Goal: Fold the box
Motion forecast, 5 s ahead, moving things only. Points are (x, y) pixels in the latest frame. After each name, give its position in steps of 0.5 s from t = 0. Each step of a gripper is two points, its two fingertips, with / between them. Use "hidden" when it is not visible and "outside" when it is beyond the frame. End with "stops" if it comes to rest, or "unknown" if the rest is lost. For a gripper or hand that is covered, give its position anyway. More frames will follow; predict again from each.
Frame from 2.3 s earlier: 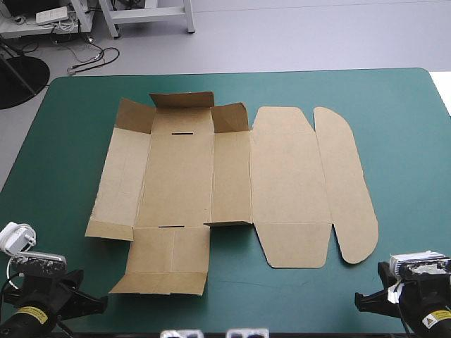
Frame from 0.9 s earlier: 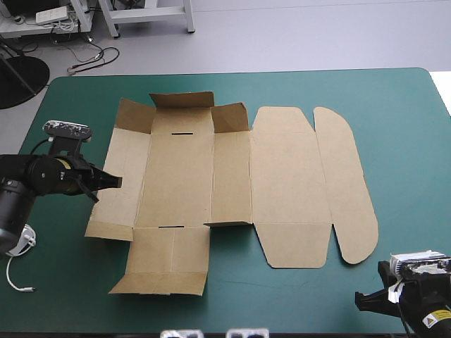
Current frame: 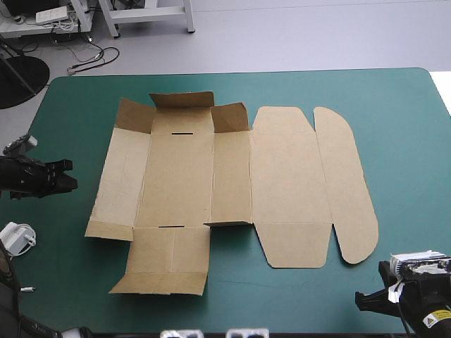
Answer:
brown cardboard box: (229, 187) (229, 187) (230, 186) (230, 186) (236, 192) (241, 204) (251, 217) (265, 226) (263, 224) stops
left gripper: (71, 165)/(76, 184) (89, 185)/(96, 187) (108, 198)/(119, 189) (124, 194)/(131, 189) (135, 170)/(138, 171) (163, 142)/(167, 146) (203, 129)/(206, 134) (232, 131)/(233, 136) stops
right gripper: (381, 263)/(388, 263) (382, 263)/(389, 263) (383, 263)/(390, 263) (383, 263)/(390, 263) (383, 263)/(390, 263) (383, 263)/(390, 263) (384, 260)/(391, 260) (388, 224)/(395, 224) (395, 137)/(402, 138) (374, 103)/(379, 105) (353, 119)/(356, 121)

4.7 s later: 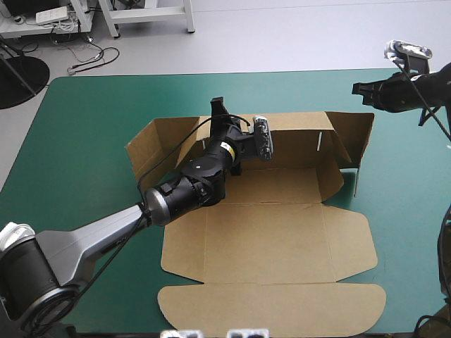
brown cardboard box: (263, 223) (259, 222) (258, 222) (257, 222) (257, 222) (259, 221) (259, 220) (259, 219) (259, 218) (253, 221) (244, 225)
left gripper: (231, 128)/(233, 134) (228, 128)/(230, 134) (230, 130)/(232, 135) (232, 129)/(234, 135) (232, 129)/(233, 134) (232, 129)/(233, 135) (231, 129)/(232, 135) (243, 125)/(246, 141) (270, 115)/(276, 153) (176, 113)/(194, 140) (16, 116)/(49, 113)
right gripper: (364, 99)/(368, 101) (347, 128)/(351, 131) (329, 161)/(332, 166) (325, 164)/(330, 178) (317, 166)/(326, 179) (311, 165)/(322, 175) (312, 159)/(318, 169) (313, 156)/(316, 165) (313, 155)/(317, 164) (309, 157)/(314, 163) (303, 161)/(309, 162)

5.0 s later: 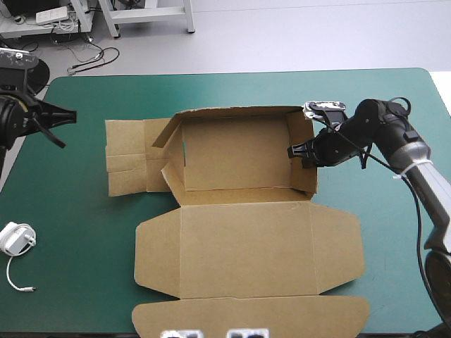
brown cardboard box: (244, 225) (244, 221) (245, 222) (245, 222) (249, 221) (254, 211) (256, 196) (255, 185) (253, 174) (245, 168) (226, 170)
left gripper: (16, 115)/(49, 113) (37, 190)/(62, 192) (51, 204)/(58, 204) (55, 223)/(62, 223) (59, 196)/(65, 196) (48, 155)/(55, 155) (56, 127)/(61, 128) (90, 119)/(94, 122) (124, 110)/(124, 116) (133, 109)/(134, 114) (135, 110)/(136, 115)
right gripper: (303, 161)/(309, 162) (292, 167)/(298, 167) (300, 117)/(324, 117) (291, 145)/(310, 143) (294, 146)/(304, 144) (307, 131)/(313, 130) (318, 112)/(324, 112) (321, 102)/(328, 102) (323, 93)/(330, 93) (314, 89)/(321, 90) (290, 90)/(297, 91)

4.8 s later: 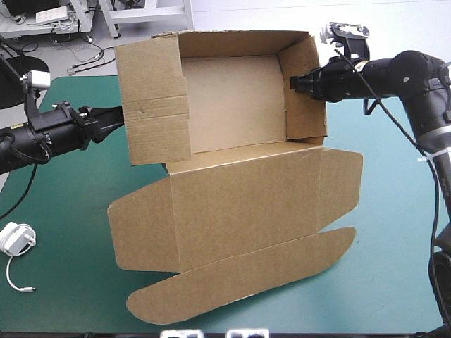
brown cardboard box: (230, 169) (215, 172) (212, 181) (209, 191) (205, 200) (205, 228) (203, 236) stops
left gripper: (135, 110)/(136, 115) (135, 111)/(135, 117) (134, 118)/(136, 123) (133, 126)/(138, 130) (133, 133)/(139, 136) (148, 155)/(154, 157) (152, 162)/(158, 163) (153, 163)/(160, 165) (136, 142)/(152, 146) (117, 118)/(144, 125) (39, 120)/(71, 123)
right gripper: (296, 89)/(303, 90) (277, 93)/(284, 94) (274, 104)/(281, 105) (272, 116)/(278, 117) (269, 128)/(276, 129) (265, 155)/(270, 155) (265, 166)/(271, 165) (262, 168)/(274, 166) (270, 154)/(287, 153) (280, 138)/(302, 138) (277, 155)/(298, 157)

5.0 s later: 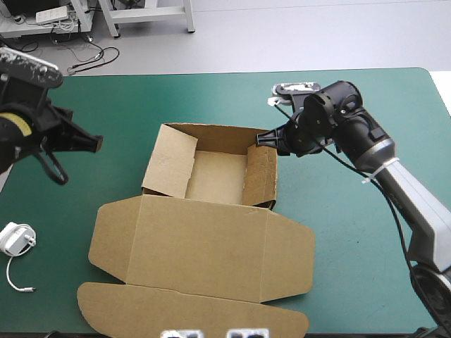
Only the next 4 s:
brown cardboard box: (201, 238) (202, 238) (224, 241) (329, 220) (373, 212) (376, 213) stops
left gripper: (40, 111)/(72, 114) (28, 221)/(59, 225) (54, 275)/(82, 279) (50, 271)/(77, 274) (55, 268)/(81, 272) (66, 267)/(90, 273) (74, 266)/(97, 274) stops
right gripper: (278, 154)/(300, 156) (265, 165)/(282, 167) (274, 162)/(280, 161) (399, 151)/(402, 151) (445, 145)/(450, 145) (438, 144)/(450, 144) (425, 177)/(447, 177) (401, 263)/(429, 263) (385, 284)/(412, 284)

